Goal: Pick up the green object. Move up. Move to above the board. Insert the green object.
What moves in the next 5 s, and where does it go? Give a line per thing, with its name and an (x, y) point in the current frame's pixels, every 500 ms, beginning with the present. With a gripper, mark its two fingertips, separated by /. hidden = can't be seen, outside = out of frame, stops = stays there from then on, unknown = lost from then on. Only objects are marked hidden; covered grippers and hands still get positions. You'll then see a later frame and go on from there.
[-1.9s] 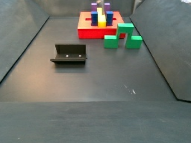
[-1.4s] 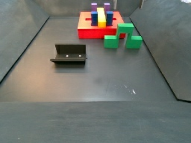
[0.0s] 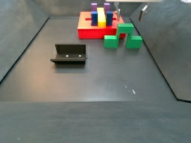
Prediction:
green arch-shaped block: (123, 36) (123, 36) (123, 36) (123, 36) (123, 36) (123, 36) (123, 36) (123, 36) (122, 33) (124, 27) (128, 10)
gripper: (118, 20)/(138, 21) (116, 22)/(136, 23) (113, 24)/(133, 25) (113, 29)/(132, 30) (114, 31)/(133, 32) (114, 32)/(133, 33) (119, 32)/(127, 32) (119, 32)/(128, 32) (118, 30)/(126, 31) (119, 28)/(127, 28) (122, 4)/(132, 4)

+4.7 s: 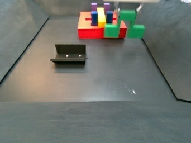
green arch-shaped block: (125, 24) (131, 0) hidden hidden hidden hidden (104, 1) (102, 5) (102, 10) stops
gripper: (120, 19)/(130, 20) outside outside outside outside outside outside outside (97, 4)/(104, 4) stops

